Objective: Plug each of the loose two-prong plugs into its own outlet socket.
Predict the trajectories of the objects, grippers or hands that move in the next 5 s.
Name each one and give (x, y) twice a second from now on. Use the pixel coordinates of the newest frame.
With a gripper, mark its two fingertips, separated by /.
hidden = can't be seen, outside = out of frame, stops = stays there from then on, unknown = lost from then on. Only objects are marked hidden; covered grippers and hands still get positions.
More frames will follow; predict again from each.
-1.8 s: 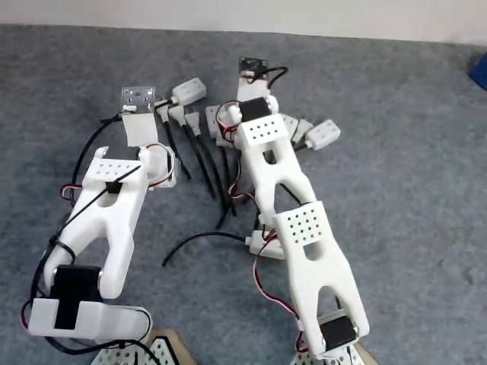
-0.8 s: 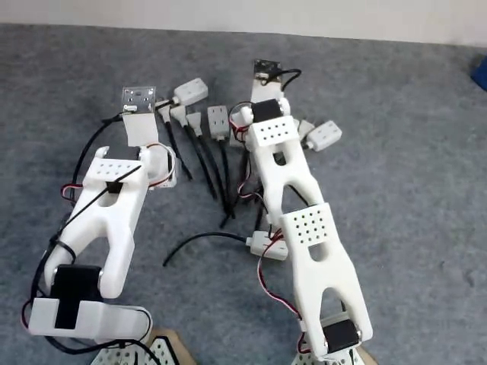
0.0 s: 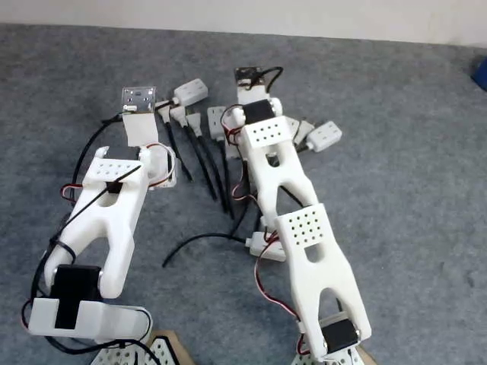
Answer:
white two-prong plug with black cord: hidden hidden hidden hidden hidden hidden (259, 156) (253, 168) (242, 184) (227, 194) hidden
left gripper: (148, 166)/(180, 164) (146, 166)/(176, 164) (144, 166)/(172, 164) (140, 160)/(168, 159) (135, 147)/(164, 150) (137, 144)/(172, 149) (140, 143)/(182, 151) (139, 154)/(183, 166) (140, 168)/(185, 183) (149, 174)/(200, 190) (150, 175)/(204, 191)
right gripper: (245, 146)/(256, 144) (245, 146)/(255, 145) (245, 147)/(255, 145) (244, 148)/(254, 145) (248, 148)/(258, 145) (250, 153)/(260, 148) (253, 158)/(262, 153) (249, 174)/(259, 168) (239, 191)/(249, 184) (224, 200)/(234, 193) (218, 208)/(228, 201)

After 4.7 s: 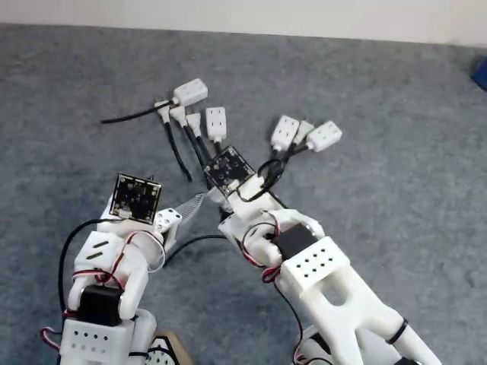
white two-prong plug with black cord: (221, 198) hidden hidden hidden hidden hidden hidden (266, 224) (268, 230) (263, 237) (266, 240)
left gripper: (152, 176)/(206, 193) (149, 174)/(202, 190) (146, 171)/(199, 187) (144, 170)/(196, 186) (161, 184)/(210, 203) (153, 185)/(203, 201) stops
right gripper: (218, 204)/(228, 196) (219, 211)/(229, 204) (220, 219)/(230, 211) (218, 229)/(227, 221) (212, 217)/(221, 208) (233, 208)/(243, 200) (254, 217)/(264, 210) (263, 225)/(272, 217) (264, 230)/(274, 222) (259, 236)/(269, 230) (262, 239)/(271, 233)

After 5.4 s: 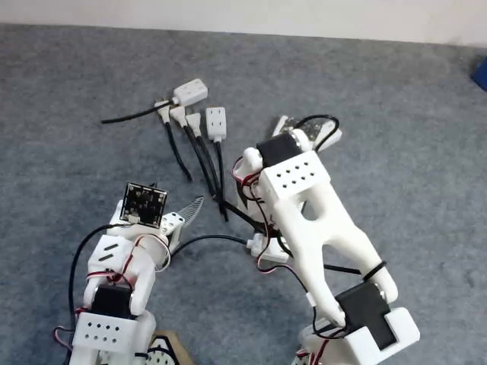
white two-prong plug with black cord: (268, 242) (268, 241) (269, 245) (270, 244) (270, 244) (269, 244) (268, 243) (273, 243) (272, 251) (281, 249) (285, 248)
white outlet socket with curved black cord: (270, 248) (270, 249) (270, 252) (270, 251) (271, 250) (271, 250) (271, 250) (271, 250) (273, 252) (287, 248) (292, 245)
left gripper: (155, 183)/(203, 197) (155, 183)/(203, 197) (155, 183)/(203, 197) (155, 183)/(203, 197) (159, 189)/(204, 207) (169, 204)/(206, 233) (189, 223)/(211, 263) (240, 217)/(240, 257) (258, 227)/(250, 269) (269, 231)/(267, 264) (275, 229)/(272, 257)
right gripper: (263, 240)/(273, 234) (263, 240)/(273, 234) (264, 241)/(277, 236) (267, 231)/(290, 229) (292, 223)/(323, 226) (353, 221)/(385, 230) (393, 234)/(423, 252) (400, 255)/(430, 281) (409, 257)/(438, 284) (409, 257)/(438, 284) (405, 257)/(434, 284)

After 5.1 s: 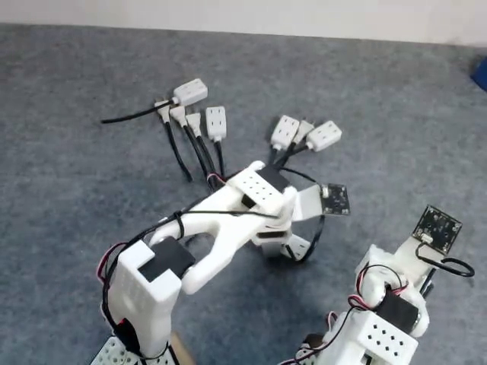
white two-prong plug with black cord: (285, 248) (257, 196) (181, 182) (104, 167) (42, 158) (38, 171) (37, 185) (38, 190) (38, 190) (34, 188) (12, 176)
white outlet socket with curved black cord: (292, 244) (263, 172) (175, 166) (87, 160) (16, 158) (15, 168) (15, 181) (16, 187) (16, 187) (16, 187) hidden
left gripper: (276, 229)/(272, 255) (247, 163)/(250, 182) (162, 157)/(169, 171) (76, 152)/(88, 160) (8, 148)/(23, 151) outside outside outside outside (3, 180)/(28, 185) outside

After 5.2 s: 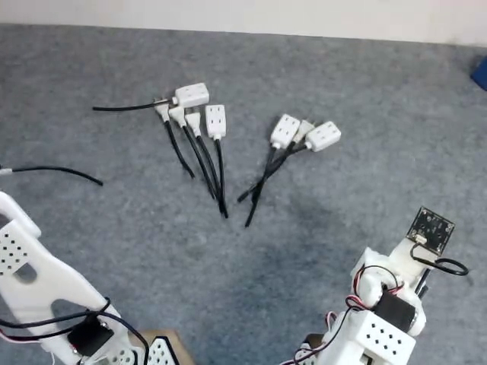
white two-prong plug with black cord: (3, 172) (17, 183) (24, 184) (27, 181) (27, 181) (27, 182) (27, 182) (27, 182) (29, 181) (46, 175) (77, 168)
white outlet socket with curved black cord: hidden hidden hidden (3, 180) (3, 181) (3, 181) (3, 181) (3, 181) (4, 180) (20, 173) (54, 162)
left gripper: outside (0, 181)/(9, 184) (0, 181)/(10, 183) (0, 181)/(11, 182) outside outside outside outside outside (9, 172)/(18, 174) (37, 162)/(50, 165)
right gripper: (399, 259)/(427, 287) (399, 259)/(427, 287) (399, 259)/(427, 287) (383, 256)/(410, 281) (302, 240)/(328, 248) (221, 224)/(246, 216) (153, 205)/(177, 186) (136, 174)/(165, 165) (139, 178)/(167, 176) stops

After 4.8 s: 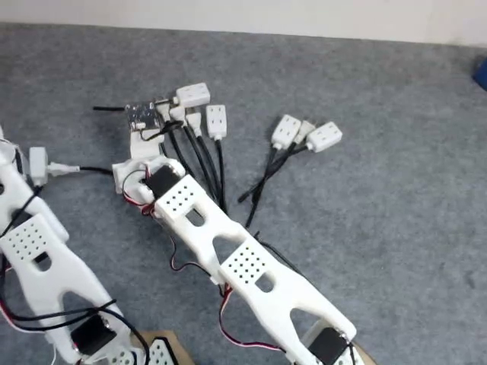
white two-prong plug with black cord: (63, 169) (99, 167) (113, 168) (114, 168) (110, 170) (107, 172) (103, 173) stops
white outlet socket with curved black cord: (38, 165) (77, 158) (94, 159) (96, 158) (91, 161) (87, 164) (83, 167) (68, 161) (59, 161) hidden hidden
left gripper: (21, 165)/(35, 167) (59, 157)/(73, 160) (76, 158)/(90, 161) (79, 156)/(93, 160) (77, 157)/(93, 161) (76, 158)/(94, 161) (73, 158)/(92, 162) (62, 157)/(79, 162) (52, 158)/(68, 162) outside outside
right gripper: (139, 178)/(167, 176) (139, 178)/(167, 176) (141, 178)/(168, 175) (151, 175)/(178, 172) (197, 159)/(223, 160) (243, 143)/(269, 147) (279, 131)/(305, 137) (279, 131)/(305, 137) (278, 136)/(303, 141) (283, 137)/(310, 140) (289, 139)/(318, 140)

